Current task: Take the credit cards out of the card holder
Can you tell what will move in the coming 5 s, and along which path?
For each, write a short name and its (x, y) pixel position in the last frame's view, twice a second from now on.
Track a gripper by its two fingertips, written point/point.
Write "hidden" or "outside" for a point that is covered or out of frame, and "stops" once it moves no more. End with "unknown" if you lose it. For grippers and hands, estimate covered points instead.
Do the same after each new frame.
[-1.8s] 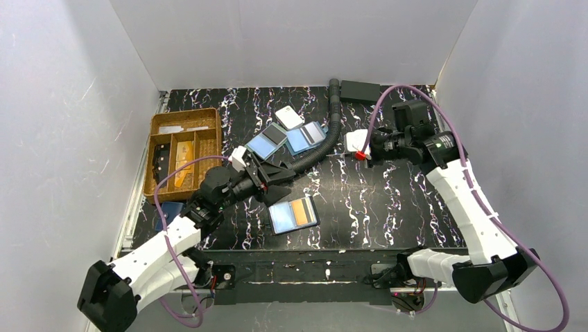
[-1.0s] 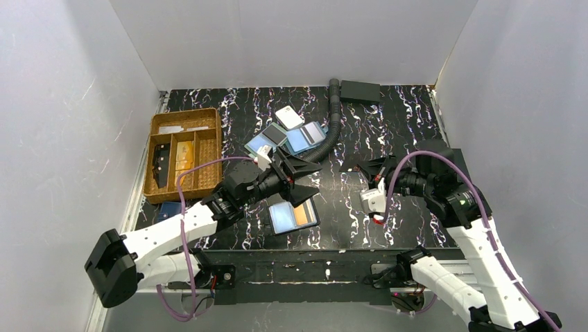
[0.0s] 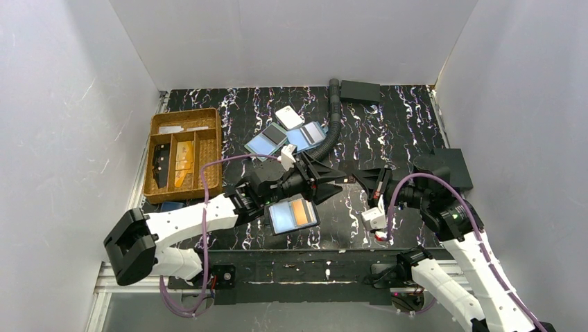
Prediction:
black credit card: (347, 172) (324, 172) (297, 171) (258, 166) (203, 154) (180, 156) (170, 161) (161, 164) stops
left gripper: (348, 176)/(344, 189) (325, 178)/(322, 187) (297, 181)/(295, 186) (259, 177)/(257, 180) (208, 164)/(207, 167) (185, 161)/(184, 165) (173, 159)/(171, 164) (169, 160)/(167, 165) (204, 171)/(200, 177) (239, 182)/(234, 188) (278, 200)/(270, 206)
right gripper: (353, 172)/(354, 175) (349, 177)/(358, 181) (344, 181)/(364, 187) (342, 191)/(366, 195) (345, 199)/(369, 203) (345, 201)/(370, 205) (345, 200)/(370, 205) (346, 200)/(371, 206) (349, 200)/(373, 206) (352, 199)/(376, 207) (355, 199)/(379, 207)

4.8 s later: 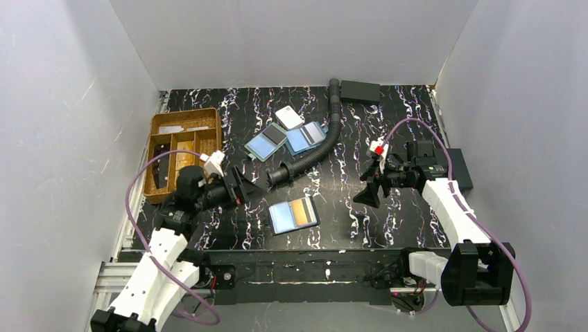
left gripper: (261, 189)/(254, 195) (295, 212)/(286, 217) (299, 213)/(290, 218) (299, 208)/(290, 215) (301, 210)/(293, 215) (295, 214)/(288, 219) (272, 207)/(264, 219) (252, 189)/(242, 201) (245, 186)/(232, 203) (237, 186)/(222, 207) (233, 191)/(216, 217)
right gripper: (354, 199)/(378, 207) (358, 199)/(382, 207) (343, 209)/(366, 211) (319, 205)/(339, 203) (313, 205)/(328, 203) (323, 198)/(342, 196) (353, 180)/(372, 186) (384, 138)/(395, 151) (397, 122)/(408, 142) (405, 114)/(417, 140) (408, 114)/(421, 142)

